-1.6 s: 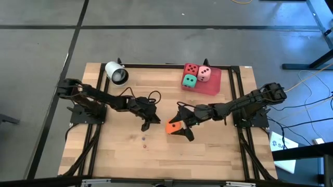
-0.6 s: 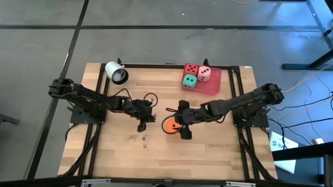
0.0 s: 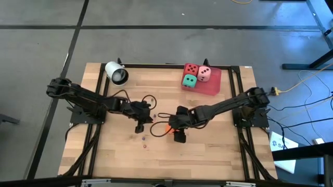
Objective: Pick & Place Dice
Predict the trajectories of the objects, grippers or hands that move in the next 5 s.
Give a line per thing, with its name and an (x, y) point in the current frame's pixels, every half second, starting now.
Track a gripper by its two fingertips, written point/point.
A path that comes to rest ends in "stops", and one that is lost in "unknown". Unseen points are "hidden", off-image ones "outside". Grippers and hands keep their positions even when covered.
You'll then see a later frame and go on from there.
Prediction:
large orange die: (173, 127) (173, 127) (173, 127) (173, 127) (173, 127) (173, 126) (173, 126) (175, 125) (178, 123) (183, 118) (194, 103)
robot's right gripper: (173, 132)/(174, 121) (172, 133)/(174, 122) (172, 134)/(174, 120) (172, 133)/(174, 120) (172, 133)/(174, 120) (174, 131)/(176, 119) (175, 129)/(176, 119) (175, 126)/(176, 119) (177, 124)/(178, 119) (182, 119)/(183, 114) (192, 107)/(193, 104)

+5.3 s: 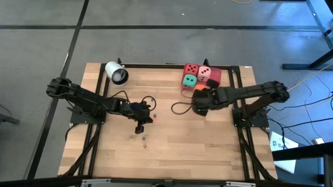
large orange die: (201, 92) (207, 79) (205, 81) (204, 82) (202, 84) stops
robot's left gripper: (153, 124)/(153, 125) (153, 124)/(153, 125) (153, 124)/(153, 125) (153, 124)/(153, 124) (153, 123)/(153, 124) (153, 123)/(153, 124) (153, 116)/(153, 116) (148, 108)/(148, 109) stops
robot's right gripper: (201, 96)/(202, 93) (206, 82)/(207, 80) (204, 83)/(205, 81) (202, 86)/(202, 85) (199, 92)/(202, 84) (196, 87)/(200, 78) (177, 100)/(180, 90) (178, 112)/(178, 102) (165, 112)/(167, 103) (171, 111)/(175, 102) (185, 112)/(191, 105)

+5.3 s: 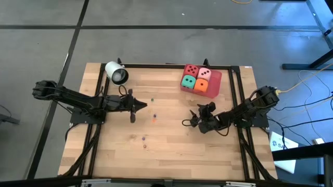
robot's right gripper: (190, 110)/(197, 104) (192, 105)/(199, 101) (189, 104)/(195, 100) (190, 103)/(194, 100) (192, 101)/(192, 101) (189, 103)/(190, 103) (187, 103)/(192, 101) (190, 97)/(196, 94) (186, 95)/(191, 93) stops

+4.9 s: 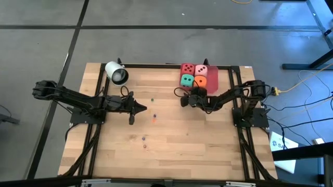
tiny translucent die: hidden hidden hidden hidden hidden (189, 97) (189, 97) (189, 97) hidden hidden (173, 107)
robot's left gripper: (147, 110)/(147, 111) (147, 110)/(147, 111) (147, 110)/(147, 111) (147, 111)/(147, 112) (147, 111)/(147, 112) (147, 111)/(147, 111) (147, 111)/(147, 111) (147, 111)/(147, 111) (147, 111)/(147, 111) (147, 110)/(147, 111) (148, 102)/(148, 104)
robot's right gripper: (184, 93)/(189, 91) (184, 95)/(190, 93) (176, 106)/(180, 102) (173, 108)/(176, 103) (184, 111)/(187, 105) (186, 110)/(188, 104) (183, 110)/(186, 104) (181, 108)/(183, 103) (182, 106)/(183, 104) (181, 107)/(181, 105) (170, 110)/(170, 108)

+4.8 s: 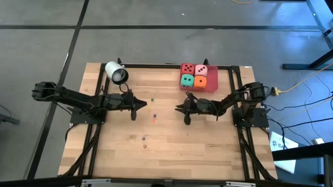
tiny translucent die: (175, 108) (171, 106) (166, 104) (165, 104) (164, 103) (164, 102) (164, 102) (164, 102) (164, 102) (170, 99) (178, 90)
robot's left gripper: (147, 105)/(148, 106) (152, 97)/(153, 101) (165, 104)/(165, 107) (167, 106)/(167, 109) (167, 106)/(167, 108) (167, 105)/(167, 106) (167, 105)/(167, 106) (167, 105)/(167, 105) (166, 106)/(166, 107) (172, 102)/(172, 103) (180, 94)/(180, 95)
robot's right gripper: (175, 108)/(175, 107) (165, 109)/(165, 107) (164, 105)/(164, 104) (165, 103)/(165, 101) (164, 104)/(164, 102) (164, 104)/(164, 102) (164, 105)/(164, 101) (165, 104)/(165, 100) (171, 101)/(172, 93) (184, 102)/(186, 93) (193, 100)/(192, 93)

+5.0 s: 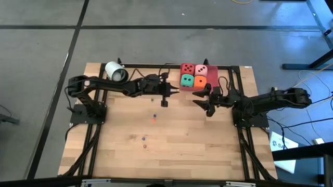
tiny translucent die: (178, 90) (185, 92) (186, 94) (186, 93) (185, 92) (184, 92) (184, 92) (185, 92) (185, 91) (188, 89) (191, 86)
robot's left gripper: (180, 94)/(180, 95) (187, 95)/(187, 96) (188, 97)/(188, 98) (187, 96)/(187, 97) (187, 95)/(187, 96) (187, 94)/(187, 95) (187, 93)/(186, 94) (185, 91)/(184, 97) (175, 91)/(174, 98) (165, 87)/(165, 94) (164, 88)/(164, 95)
robot's right gripper: (193, 100)/(192, 93) (192, 94)/(191, 89) (189, 94)/(187, 90) (184, 95)/(182, 90) (184, 94)/(182, 91) (184, 94)/(182, 92) (183, 94)/(183, 92) (183, 94)/(183, 93) (185, 92)/(184, 90) (187, 92)/(187, 91) (188, 92)/(189, 90)

